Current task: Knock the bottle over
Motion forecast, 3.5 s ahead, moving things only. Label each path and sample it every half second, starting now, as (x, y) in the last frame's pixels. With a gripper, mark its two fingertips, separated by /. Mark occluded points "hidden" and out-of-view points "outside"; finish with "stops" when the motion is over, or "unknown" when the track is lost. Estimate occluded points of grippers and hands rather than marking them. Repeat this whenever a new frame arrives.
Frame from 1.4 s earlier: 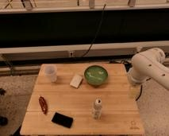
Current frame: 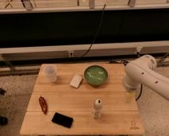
clear plastic bottle: (97, 109) (97, 109) (97, 109) (97, 109) (97, 109) (93, 109) (90, 109) (88, 115)
robot's right gripper: (126, 102)/(121, 83) (123, 105)/(118, 85) (119, 106)/(114, 87) (116, 108)/(111, 88) (112, 109)/(106, 90) (106, 104)/(103, 94) (98, 102)/(97, 100) (98, 105)/(97, 102)

